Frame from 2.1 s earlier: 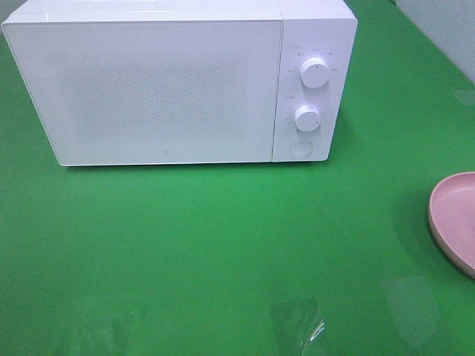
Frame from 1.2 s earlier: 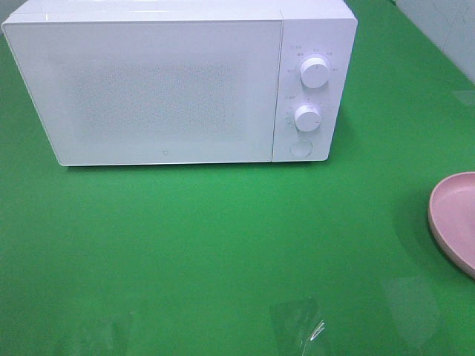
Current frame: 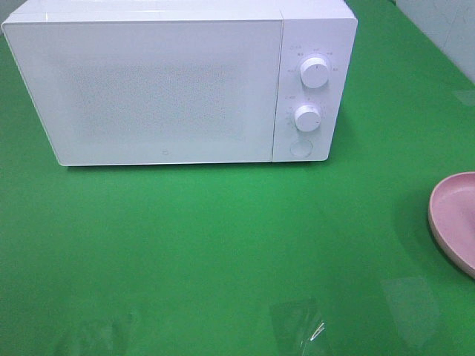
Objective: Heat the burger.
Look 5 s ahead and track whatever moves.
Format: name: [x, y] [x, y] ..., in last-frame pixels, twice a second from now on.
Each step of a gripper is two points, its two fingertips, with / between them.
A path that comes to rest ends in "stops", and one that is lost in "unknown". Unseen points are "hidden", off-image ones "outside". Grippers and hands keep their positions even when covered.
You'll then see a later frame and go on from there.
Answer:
black robot gripper: outside outside outside [431, 73]/[438, 70] [400, 90]/[407, 87] [348, 118]/[355, 117] [316, 136]/[323, 136] [326, 134]/[330, 136] [336, 140]/[337, 145] [332, 155]/[332, 160] [323, 155]/[323, 161]

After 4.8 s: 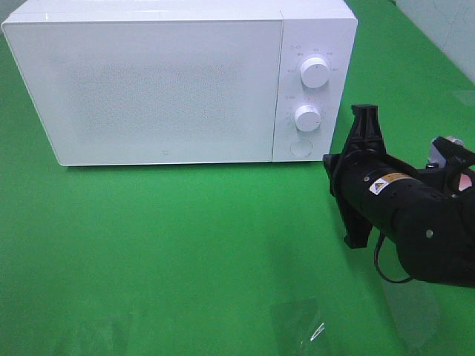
white microwave door: [154, 95] [154, 95] [154, 95] [154, 95] [154, 95] [154, 95] [154, 95] [136, 126] [103, 152] [82, 166] [82, 166]
black robot gripper: [327, 157]/[327, 163] [318, 153]/[318, 159] [307, 150]/[307, 155] [308, 147]/[308, 152] [305, 145]/[305, 150] [300, 145]/[300, 150] [297, 145]/[297, 150] [296, 145]/[296, 150] [296, 145]/[296, 150] [298, 143]/[298, 148] [299, 147]/[300, 153]

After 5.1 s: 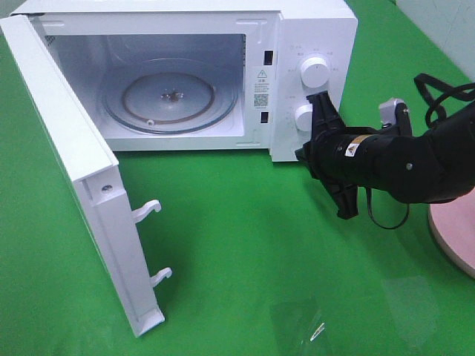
black robot gripper: [298, 151]/[300, 156] [313, 160]/[317, 162] [362, 172]/[368, 171] outside outside outside outside outside [450, 215]/[474, 210] [438, 227]/[474, 221] [425, 240]/[474, 232]

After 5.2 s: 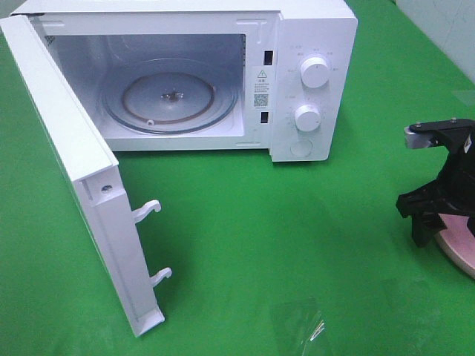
pink plate: [474, 227] [474, 227] [474, 227] [474, 227] [474, 227] [474, 227] hidden [474, 219] [474, 219] [474, 209] [474, 205]
black robot gripper: [420, 245]/[474, 236] [413, 249]/[468, 240] [425, 254]/[462, 247] [436, 251]/[453, 243] [455, 253]/[463, 245] [456, 257]/[464, 248] [461, 257]/[469, 248] [471, 256]/[474, 248] [474, 260]/[474, 252] stops

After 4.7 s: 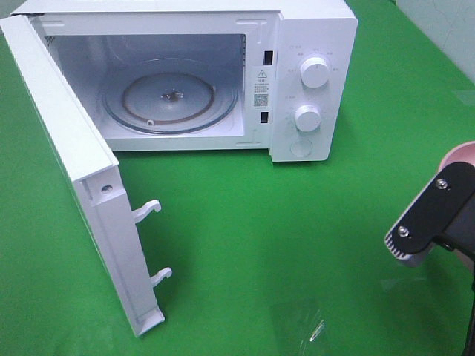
pink plate: [474, 204] [474, 205] [455, 219] [436, 232] [409, 245] [395, 254] [347, 258] [320, 226] [305, 201] [299, 201] [292, 201]
burger with lettuce and cheese: hidden [474, 177] [459, 180] [443, 183] [414, 187] [395, 191] [340, 194] [316, 167] [304, 148] [294, 149] [284, 151]
black robot gripper: [474, 256]/[474, 247] [474, 261]/[474, 251] [472, 276]/[473, 266] [470, 292]/[471, 280] [460, 301]/[462, 288] [452, 302]/[454, 288] [417, 299]/[421, 286] [389, 263]/[393, 250] [374, 235]/[378, 224] [372, 235]/[377, 224] [370, 234]/[376, 223]

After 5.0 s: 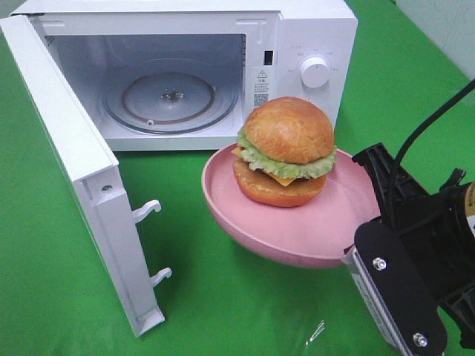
pink plate: [292, 201] [288, 191] [281, 180] [268, 171] [254, 161] [226, 155] [198, 149] [177, 135] [166, 131] [155, 121] [149, 114]
burger with lettuce and cheese: [284, 151] [280, 142] [273, 133] [257, 124] [242, 116] [218, 110] [195, 105] [177, 93] [166, 92] [156, 84] [152, 81]
black robot gripper: [370, 234]/[376, 223] [363, 220]/[369, 209] [355, 207]/[361, 196] [340, 198]/[346, 188] [325, 189]/[331, 179] [290, 179]/[296, 170] [256, 169]/[261, 160] [228, 153]/[234, 144] [211, 147]/[216, 139] [195, 136]/[200, 128] [181, 128]/[186, 121]

